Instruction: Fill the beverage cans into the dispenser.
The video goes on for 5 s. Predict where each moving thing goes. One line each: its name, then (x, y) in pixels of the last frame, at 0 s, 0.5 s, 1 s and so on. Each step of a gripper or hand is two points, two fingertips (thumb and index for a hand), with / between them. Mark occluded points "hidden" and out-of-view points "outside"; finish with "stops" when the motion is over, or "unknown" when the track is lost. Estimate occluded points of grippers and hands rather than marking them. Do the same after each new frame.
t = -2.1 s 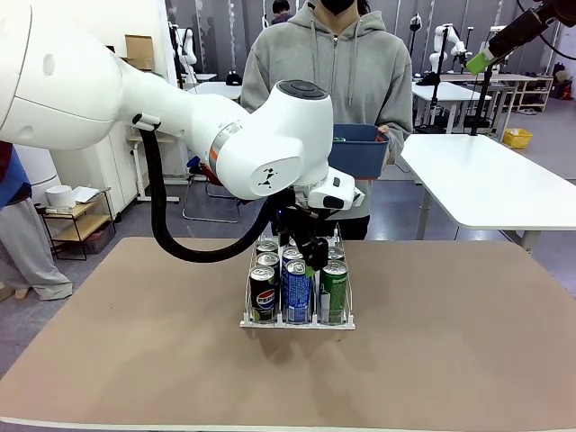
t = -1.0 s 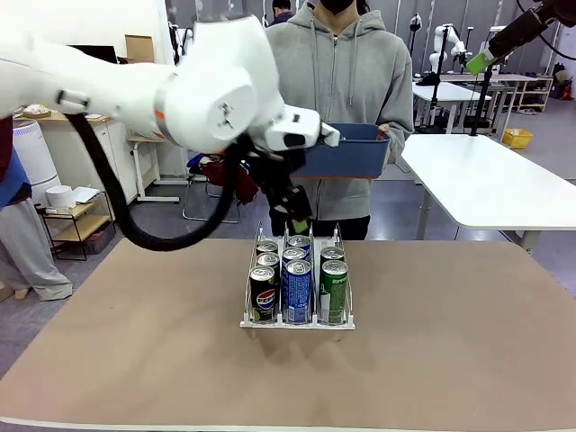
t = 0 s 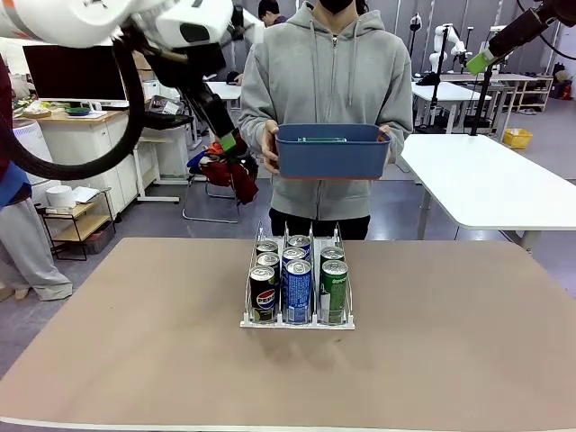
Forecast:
blue plastic bin: (333, 151) (332, 152) (331, 152) (330, 154) (329, 151) (324, 146) (319, 141) (299, 144) (279, 149) (283, 148) (288, 148)
green Chilsung can: (328, 148) (328, 148) (328, 149) (328, 149) (328, 139) (331, 112) (338, 77) (416, 91) (410, 116) (412, 118) (414, 120)
hand on the left: (277, 130)/(277, 159) (283, 132)/(277, 160) (286, 131)/(278, 158) (286, 131)/(279, 158) (285, 129)/(279, 156) (279, 126)/(271, 153) (274, 124)/(265, 150) (257, 124)/(245, 149) (239, 127)/(224, 150) (243, 127)/(228, 150) (249, 127)/(234, 151)
hand on the right: (380, 129)/(386, 156) (364, 118)/(360, 124) (334, 141)/(325, 142) (328, 142)/(320, 147) (326, 131)/(320, 138) (329, 105)/(321, 114) (338, 72)/(329, 82) (402, 98)/(399, 109) (392, 111)/(404, 133) (392, 113)/(406, 136) (394, 115)/(408, 138)
robot's left gripper: (228, 146)/(206, 118) (218, 121)/(193, 95) (230, 107)/(207, 91) (221, 65)/(201, 54) (213, 51)/(192, 40) stops

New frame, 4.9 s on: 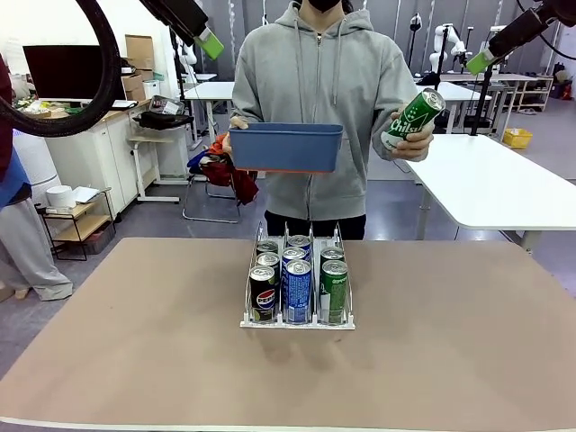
blue plastic bin: (285, 148) (301, 149) (301, 150) (299, 150) (298, 151) (298, 150) (297, 149) (297, 148) (296, 148) (296, 148) (287, 148)
hand on the left: (247, 127)/(231, 150) (257, 128)/(247, 154) (257, 128)/(247, 155) (256, 129)/(245, 156) (255, 129)/(244, 156) (254, 128)/(243, 154) (254, 126)/(242, 153) (254, 126)/(242, 152) (253, 126)/(242, 152) (253, 126)/(241, 151) (244, 127)/(233, 153)
hand on the right: (393, 115)/(407, 138) (399, 116)/(413, 139) (397, 117)/(412, 139) (395, 118)/(411, 140) (397, 118)/(413, 141) (396, 118)/(412, 140) (395, 117)/(412, 139) (394, 116)/(410, 137) (394, 115)/(409, 136) (393, 113)/(409, 135) (396, 104)/(429, 142)
robot's right gripper: (487, 63)/(469, 72) (481, 73)/(463, 82) (460, 90)/(443, 100) (449, 103)/(433, 113) (439, 112)/(423, 120) (434, 115)/(418, 124) (425, 121)/(422, 122) (430, 113)/(419, 118) stops

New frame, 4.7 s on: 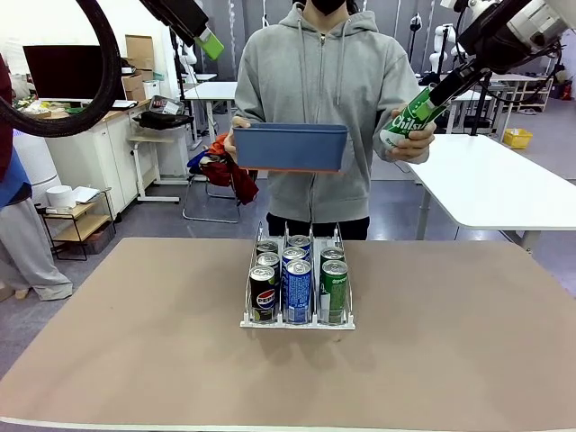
blue plastic bin: (291, 148) (285, 149) (286, 155) (295, 155) (318, 154) stops
green Chilsung can: (412, 117) (412, 119) (412, 120) (415, 122) (430, 146) (445, 216) (428, 253) (430, 253) (416, 272) (392, 281) (365, 288)
hand on the left: (249, 125)/(237, 151) (241, 128)/(230, 155) (242, 134)/(230, 161) (250, 133)/(240, 160) (272, 134)/(264, 161) stops
hand on the right: (393, 113)/(409, 135) (399, 98)/(442, 147) (410, 122)/(454, 165) (374, 132)/(380, 183) (368, 133)/(372, 176) (367, 135)/(371, 176) stops
robot's right gripper: (430, 111)/(419, 116) (429, 112)/(418, 117) (429, 113)/(418, 117) (429, 113)/(419, 118) (451, 128)/(443, 134) (461, 206)/(454, 216) (446, 240)/(437, 254) (447, 241)/(439, 254) (434, 260)/(422, 275) (411, 267)/(395, 283) (377, 277)/(363, 294)

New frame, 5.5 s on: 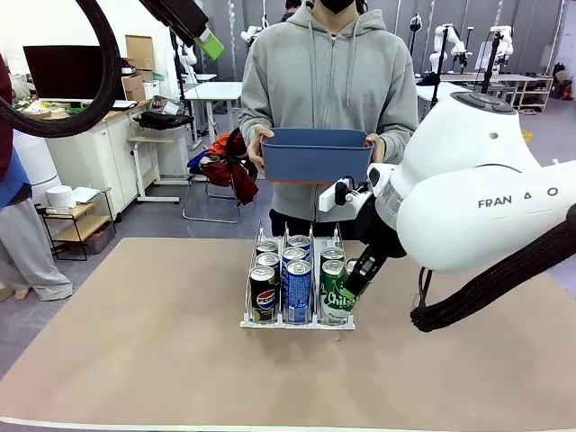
green Chilsung can: (347, 291) (348, 293) (348, 294) (344, 288) (339, 283) (336, 284) (336, 292) stops
green soda can: (333, 292) (333, 292) (332, 290) (329, 285) (327, 279) stops
green soda can: (332, 277) (332, 277) (332, 275) (331, 271) (331, 265) stops
robot's right gripper: (362, 276)/(348, 294) (363, 280)/(350, 298) (365, 280)/(352, 297) (359, 272)/(346, 288) (353, 268)/(340, 283) (347, 273)/(334, 287) (348, 278)/(335, 291) (348, 277)/(334, 291) (350, 266)/(329, 287) (350, 254)/(326, 274) (350, 257)/(327, 277)

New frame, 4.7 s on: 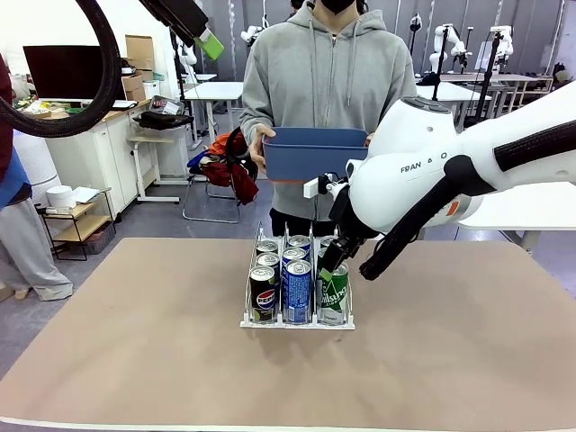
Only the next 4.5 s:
robot's right gripper: (350, 255)/(326, 275) (350, 257)/(327, 277) (352, 247)/(330, 265) (395, 198)/(378, 205) (418, 117)/(400, 118) (437, 52)/(418, 53) stops

